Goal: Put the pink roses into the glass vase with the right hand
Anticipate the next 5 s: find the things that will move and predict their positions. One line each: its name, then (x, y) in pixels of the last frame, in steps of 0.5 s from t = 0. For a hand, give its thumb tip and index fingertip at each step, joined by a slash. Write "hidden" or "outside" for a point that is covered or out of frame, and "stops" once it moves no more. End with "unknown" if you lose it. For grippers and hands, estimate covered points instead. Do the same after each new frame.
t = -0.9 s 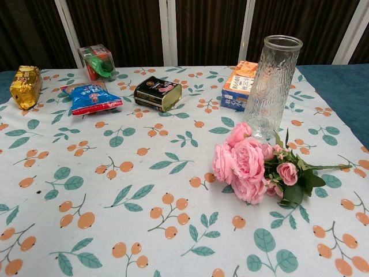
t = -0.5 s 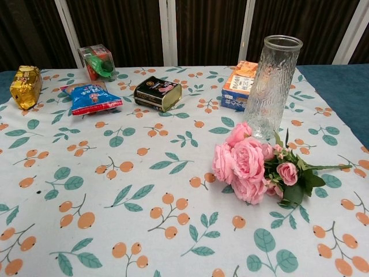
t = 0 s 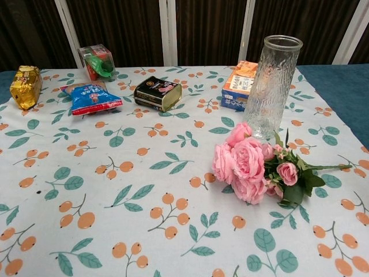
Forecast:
pink rose bouquet: (266, 168) (266, 168) (266, 168) (265, 168) (263, 156) (283, 120) hidden (329, 9) (291, 7) (299, 6) (311, 6)
right robot hand: outside (333, 192)/(294, 113) (288, 193)/(258, 127) (269, 188)/(249, 131) (257, 176)/(253, 130) (274, 140)/(271, 96) outside outside outside outside outside

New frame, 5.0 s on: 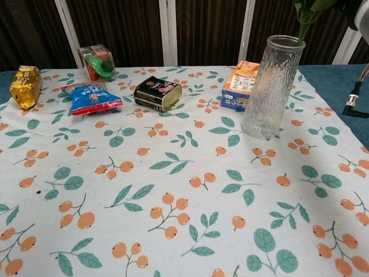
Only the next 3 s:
pink rose bouquet: (311, 6) (310, 9) (301, 13) (294, 17) (290, 19) (296, 20) (299, 20)
right robot hand: outside outside (289, 0)/(297, 0) (281, 1)/(290, 0) (278, 4)/(289, 1) (296, 36)/(315, 8) (329, 73)/(341, 25)

